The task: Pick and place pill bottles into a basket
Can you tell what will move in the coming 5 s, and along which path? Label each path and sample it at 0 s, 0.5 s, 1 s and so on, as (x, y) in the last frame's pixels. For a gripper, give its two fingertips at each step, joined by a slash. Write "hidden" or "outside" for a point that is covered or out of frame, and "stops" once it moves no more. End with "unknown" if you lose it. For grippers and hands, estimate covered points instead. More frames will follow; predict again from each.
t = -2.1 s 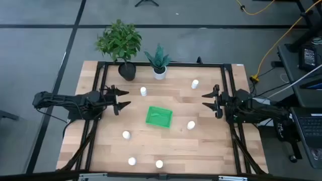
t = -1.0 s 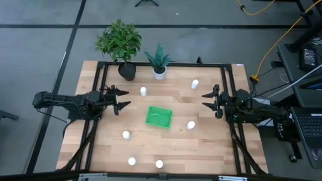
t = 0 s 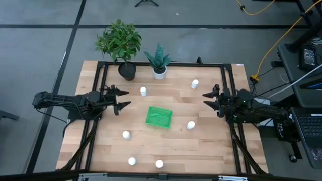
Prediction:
robot's left gripper: (129, 93)/(131, 102) (128, 88)/(131, 97) (128, 88)/(130, 95) (126, 85)/(128, 90) (117, 72)/(116, 79) (137, 72)/(140, 84) (143, 81)/(147, 93) (141, 82)/(146, 93) (142, 81)/(147, 92) (142, 81)/(147, 92) (140, 79)/(146, 90)
robot's right gripper: (204, 101)/(203, 95) (205, 91)/(205, 87) (209, 85)/(209, 81) (213, 81)/(215, 76) (214, 78)/(216, 73) (202, 84)/(205, 78) (196, 83)/(201, 74) (192, 87)/(196, 80) (192, 88)/(196, 80) (194, 87)/(196, 82) (192, 88)/(194, 84)

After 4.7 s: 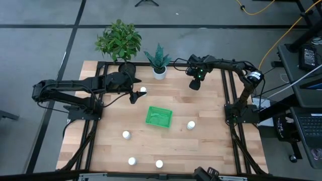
white pill bottle: hidden (183, 89) (173, 100) (164, 112) (164, 115) hidden (168, 115) stops
robot's left gripper: (142, 81)/(147, 92) (137, 77)/(144, 88) (137, 78)/(144, 88) (136, 83)/(142, 95) (137, 86)/(142, 99) (138, 86)/(142, 99) (138, 87)/(142, 99) (136, 88)/(140, 99) (140, 84)/(146, 94) stops
robot's right gripper: (194, 86)/(196, 82) (189, 90)/(189, 86) (176, 103)/(174, 97) (165, 117)/(165, 111) (167, 119)/(166, 113) (168, 119)/(168, 112) (170, 119)/(170, 110) (178, 88)/(181, 77) (189, 88)/(192, 78) stops

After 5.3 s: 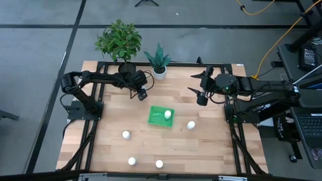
white pill bottle: (143, 90) (156, 94) (157, 106) (152, 112) (155, 113) (158, 113) (156, 111) stops
robot's left gripper: (143, 88)/(145, 92) (157, 90)/(158, 96) (159, 103)/(158, 109) (153, 108)/(153, 114) (157, 111)/(157, 116) (158, 110)/(158, 115) (157, 108)/(157, 113) (157, 105)/(157, 114) (162, 86)/(163, 98) (161, 87)/(162, 98) (160, 92)/(160, 104)
robot's right gripper: (188, 88)/(191, 76) (188, 88)/(191, 77) (188, 88)/(191, 77) (187, 91)/(190, 80) (187, 91)/(190, 80) (188, 91)/(190, 80) (188, 92)/(191, 80) (188, 92)/(191, 81) (194, 112)/(195, 101) (190, 129)/(192, 119) (189, 131)/(191, 121)

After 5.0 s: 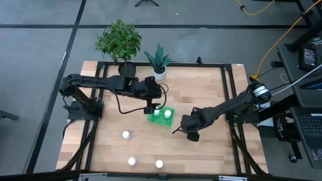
white pill bottle: hidden hidden hidden (166, 113) hidden (162, 119) (162, 119) (162, 118) hidden hidden hidden
robot's left gripper: (160, 92)/(160, 104) (160, 93)/(160, 105) (159, 92)/(158, 104) (147, 74)/(151, 87) (139, 69)/(145, 81) (140, 70)/(145, 82) stops
robot's right gripper: (189, 131)/(191, 121) (190, 130)/(191, 123) (184, 126)/(184, 120) (166, 116)/(165, 110) (165, 123)/(163, 117) (165, 122)/(164, 117) (164, 122)/(163, 116) (164, 119)/(162, 114) (164, 121)/(162, 116) (163, 118)/(161, 113) (163, 117)/(161, 111)

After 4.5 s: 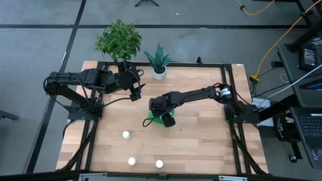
white pill bottle: (126, 135) (126, 135) (126, 135) (126, 135) (126, 135) (126, 135) hidden hidden hidden hidden (149, 116)
robot's left gripper: (140, 71)/(145, 84) (140, 72)/(145, 84) (141, 72)/(145, 84) (137, 72)/(142, 84) (122, 87)/(126, 99) (122, 117)/(125, 128) (125, 122)/(129, 134) (125, 128)/(130, 139) (126, 131)/(128, 137) (133, 130)/(134, 136) (146, 115)/(147, 121)
robot's right gripper: (163, 118)/(161, 113) (163, 117)/(161, 111) (164, 117)/(162, 110) (160, 113)/(158, 105) (165, 105)/(165, 95) (183, 98)/(184, 89) (186, 98)/(187, 88) stops

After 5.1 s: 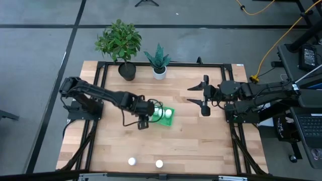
robot's left gripper: (148, 112)/(149, 118) (154, 112)/(154, 117) (153, 114)/(154, 119) (152, 113)/(153, 121) (150, 108)/(150, 118) (147, 83)/(151, 94) (136, 77)/(141, 89) (136, 95)/(141, 108) (136, 118)/(141, 131) (135, 120)/(140, 133) (135, 120)/(140, 133)
robot's right gripper: (187, 99)/(188, 90) (188, 101)/(189, 91) (188, 101)/(189, 92) (189, 101)/(189, 92) (189, 108)/(188, 99) (184, 129)/(180, 120) (174, 141)/(169, 131) (174, 161)/(168, 149) (168, 166)/(162, 155) (162, 168)/(156, 157) (162, 171)/(156, 160)

